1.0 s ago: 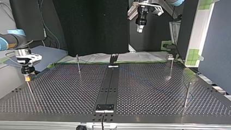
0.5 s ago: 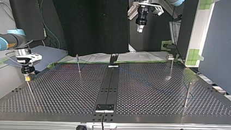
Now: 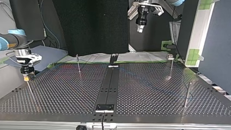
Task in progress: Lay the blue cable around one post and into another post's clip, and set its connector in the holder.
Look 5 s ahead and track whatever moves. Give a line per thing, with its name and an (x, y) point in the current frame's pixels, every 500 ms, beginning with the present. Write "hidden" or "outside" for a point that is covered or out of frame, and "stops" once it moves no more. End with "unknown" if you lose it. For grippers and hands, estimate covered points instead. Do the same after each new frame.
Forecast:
robot's right gripper: (29, 77) (30, 77) (30, 77) (30, 77) (29, 77) (27, 77) (26, 77) (22, 75) (17, 71) (26, 72) (42, 65)

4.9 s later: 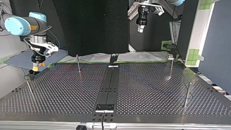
robot's left gripper: (140, 31) (143, 36) (141, 39) (141, 39) stops
robot's right gripper: (39, 66) (55, 59) (72, 56) (87, 52) (98, 45) (109, 36) (110, 34) (108, 36) stops

